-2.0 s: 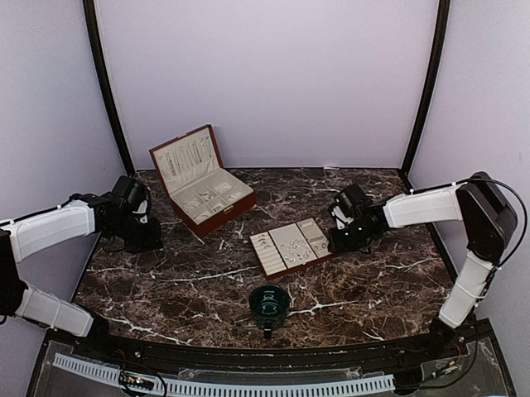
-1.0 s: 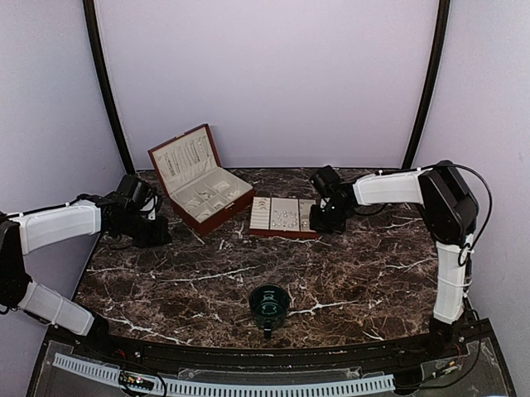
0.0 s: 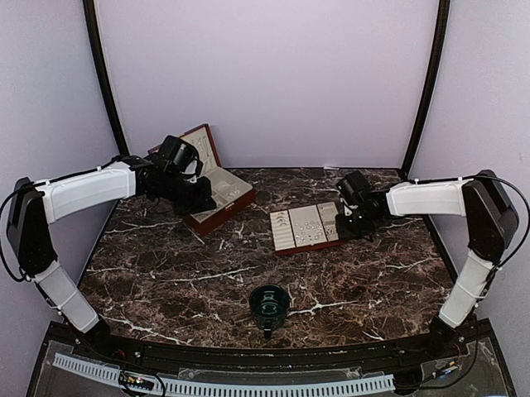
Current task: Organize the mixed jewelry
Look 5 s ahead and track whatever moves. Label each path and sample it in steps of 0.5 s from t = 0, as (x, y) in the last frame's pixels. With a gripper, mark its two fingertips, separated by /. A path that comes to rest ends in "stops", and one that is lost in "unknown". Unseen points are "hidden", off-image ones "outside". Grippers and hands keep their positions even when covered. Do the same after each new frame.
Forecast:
flat jewelry tray with cream compartments: (307, 228) (276, 246) (284, 254) (292, 263) (301, 271) (309, 279) (317, 287) (311, 292) (279, 288) (279, 263) (294, 248)
dark green mug: (269, 308) (269, 308) (268, 308) (267, 308) (266, 308) (266, 308) (265, 308) (253, 309) (221, 312) (204, 313) (204, 313)
robot's left gripper: (214, 207)/(215, 206) (225, 212)/(225, 212) (220, 230)/(220, 230) (218, 231)/(219, 231) (216, 231)/(217, 231) stops
robot's right gripper: (344, 233)/(345, 233) (318, 245)/(318, 245) (307, 256)/(307, 256) (322, 254)/(323, 254) (355, 255)/(355, 254) (371, 268)/(371, 267) (377, 287)/(378, 287) (359, 295)/(360, 295) (317, 292)/(318, 292) (328, 260)/(329, 260) (339, 252)/(340, 252)

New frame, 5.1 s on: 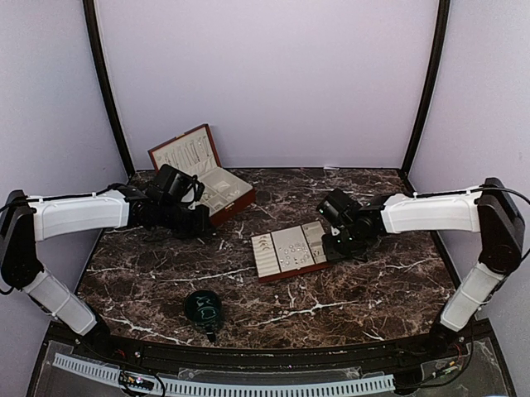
flat jewelry tray with cream compartments: (291, 251) (279, 253) (267, 254) stops
robot's left gripper: (214, 230)/(215, 230) (217, 232)/(217, 232) (230, 239)/(230, 239) (244, 249)/(245, 249) (250, 252)/(251, 252) (253, 256)/(254, 256) (254, 256)/(254, 256) (245, 254)/(255, 251) (237, 228)/(247, 231) (262, 219)/(265, 222) (265, 214)/(267, 216)
robot's right gripper: (333, 254)/(334, 253) (305, 254)/(311, 252) (294, 236)/(307, 234) (263, 256)/(268, 253) (256, 262)/(261, 259) (257, 259)/(261, 256) (257, 258)/(258, 257) (264, 253)/(264, 253) (272, 224)/(273, 224) (274, 214)/(274, 214) (273, 213)/(273, 213)

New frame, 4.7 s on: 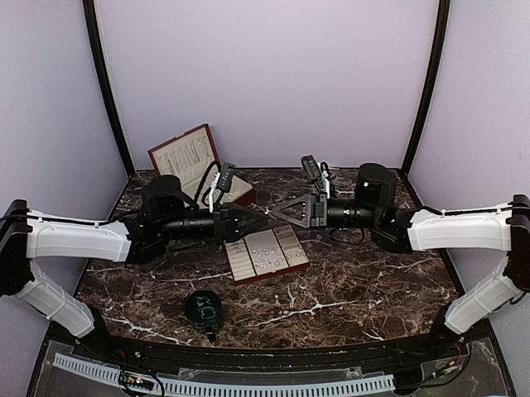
robot's left gripper: (265, 218)/(267, 220) (266, 214)/(266, 215) (266, 215)/(266, 215) (264, 218)/(264, 218) (261, 240)/(261, 240) (254, 242)/(257, 242) (247, 238)/(258, 237) (247, 245)/(259, 245) (242, 249)/(254, 249) stops
robot's right gripper: (273, 212)/(273, 212) (273, 213)/(273, 213) (273, 215)/(273, 215) (276, 215)/(279, 217) (295, 215)/(303, 217) (308, 227)/(322, 230) (311, 228)/(329, 231) (296, 243)/(311, 242) (279, 286)/(288, 281) (272, 292)/(280, 287) (275, 293)/(276, 292)

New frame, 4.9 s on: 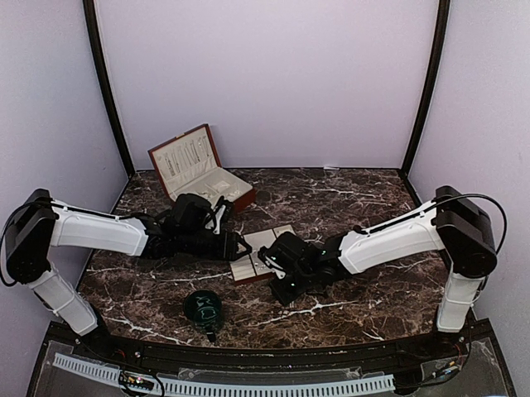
robot's left gripper: (238, 250)/(251, 250) (235, 236)/(249, 235) (252, 211)/(260, 216) (266, 212)/(269, 217) (266, 212)/(268, 215) (267, 212)/(267, 214) (266, 215)/(266, 216) (266, 226)/(266, 226) (248, 239)/(256, 238) (242, 253)/(252, 253) (251, 262)/(260, 264)
robot's right gripper: (274, 293)/(277, 292) (275, 273)/(275, 273) (264, 219)/(265, 219) (264, 212)/(264, 212) (265, 209)/(265, 209) (266, 208)/(266, 208) (267, 211)/(267, 211) (275, 212)/(276, 214) (281, 229)/(287, 230) (275, 284)/(283, 281) (270, 303)/(277, 298)

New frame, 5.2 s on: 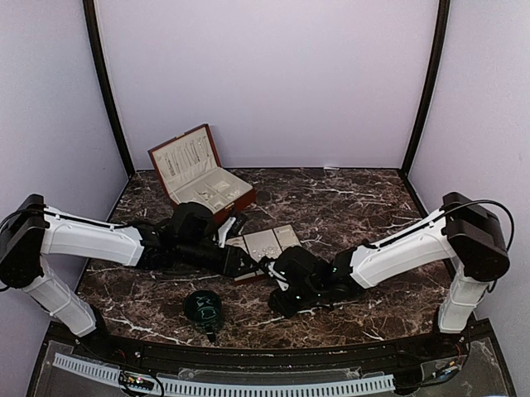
robot's left gripper: (250, 266)/(258, 267) (247, 268)/(255, 270) (244, 270)/(253, 271) (237, 247)/(249, 248) (217, 190)/(227, 191) (224, 190)/(230, 199) (251, 201)/(258, 213) (262, 205)/(267, 212) (265, 197)/(268, 202) (268, 199)/(268, 200) (268, 200)/(268, 200)
robot's right gripper: (269, 306)/(277, 301) (269, 304)/(274, 300) (269, 304)/(269, 304) (268, 276)/(268, 276) (270, 245)/(270, 245) (266, 198)/(267, 198) (262, 191)/(262, 191) stops

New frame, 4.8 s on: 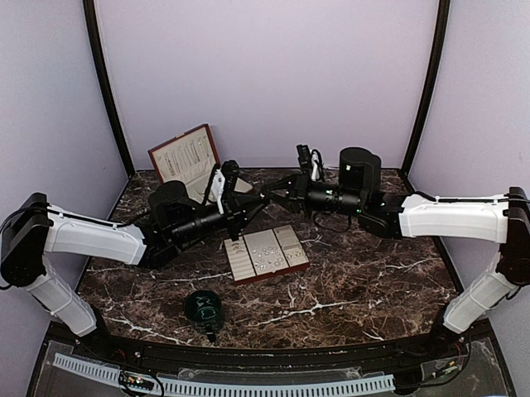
small stud earring: (262, 195) (263, 203) (266, 228) (266, 243) (265, 247) (265, 247) (265, 247) (265, 250) hidden hidden hidden
robot's left gripper: (268, 199)/(268, 200) (269, 209)/(270, 209) (271, 236)/(271, 236) (268, 252)/(269, 253) (267, 257)/(267, 257) (267, 256)/(267, 257) (268, 257)/(268, 257) (267, 255)/(267, 261) (240, 226)/(247, 240) (218, 220)/(230, 224) (219, 226)/(231, 229)
robot's right gripper: (262, 191)/(262, 191) (263, 196)/(265, 198) (272, 201)/(279, 203) (272, 224)/(275, 225) (265, 243)/(268, 244) (263, 244)/(265, 245) (263, 247)/(264, 247) (264, 247)/(264, 247) (279, 243)/(279, 243) (274, 243)/(274, 243) (270, 231)/(270, 231)

